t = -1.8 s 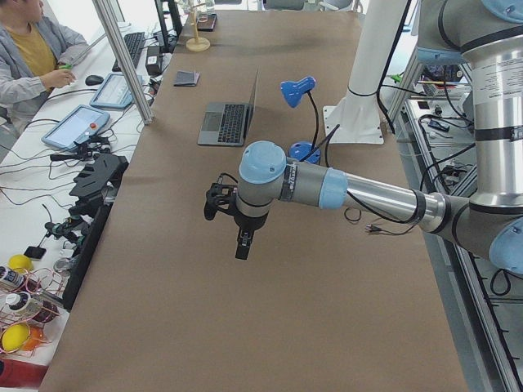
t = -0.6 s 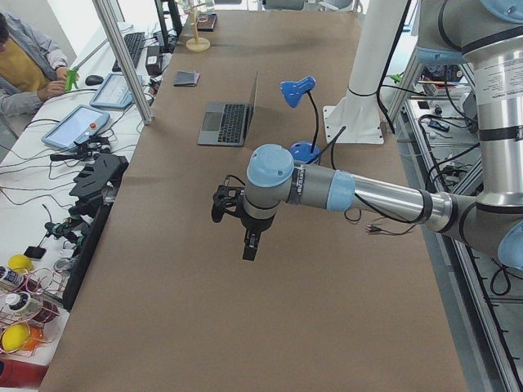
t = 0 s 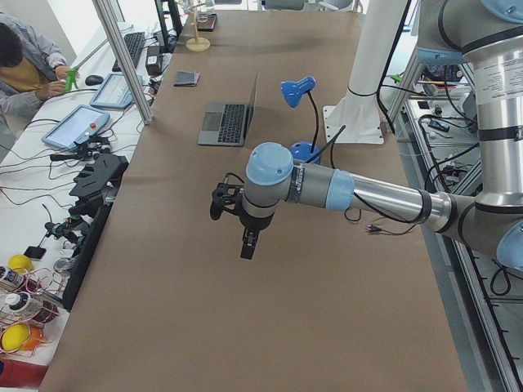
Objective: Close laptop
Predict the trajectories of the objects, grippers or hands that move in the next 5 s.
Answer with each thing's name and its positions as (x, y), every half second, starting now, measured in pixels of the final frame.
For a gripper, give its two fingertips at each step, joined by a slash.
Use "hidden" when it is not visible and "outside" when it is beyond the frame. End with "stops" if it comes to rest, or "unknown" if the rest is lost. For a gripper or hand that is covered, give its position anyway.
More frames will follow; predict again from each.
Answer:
robot's left gripper: (246, 254)/(252, 225) (253, 257)/(258, 228) (250, 226)/(253, 197) (257, 172)/(257, 146) (267, 135)/(266, 118) (274, 112)/(274, 112) (269, 107)/(269, 107) (267, 109)/(267, 109) (264, 109)/(264, 109) (261, 109)/(261, 109) (256, 109)/(256, 109)
robot's right gripper: (261, 5)/outside (261, 5)/outside (260, 7)/(257, 2) (261, 23)/(260, 19) (274, 48)/(274, 46) (282, 59)/(282, 59) (282, 68)/(282, 68) (274, 70)/(274, 70) (267, 73)/(267, 73) (263, 74)/(263, 74) (255, 73)/(255, 73)

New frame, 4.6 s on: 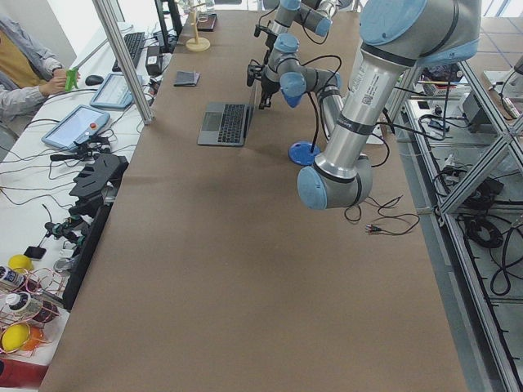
robot's left gripper: (261, 109)/(261, 109) (253, 109)/(253, 109) (234, 112)/(234, 112) (214, 119)/(214, 119) (204, 129)/(204, 129) (202, 137)/(202, 137) (195, 131)/(195, 131) (200, 136)/(200, 136) (209, 175)/(209, 175) (228, 238)/(228, 238) (238, 260)/(238, 260)
robot's right gripper: (261, 74)/(261, 74) (253, 73)/(253, 73) (237, 74)/(237, 74) (219, 82)/(219, 82) (211, 94)/(211, 94) (210, 98)/(210, 98) (206, 88)/(206, 88) (213, 41)/(213, 41) (240, 10)/(240, 10) outside outside

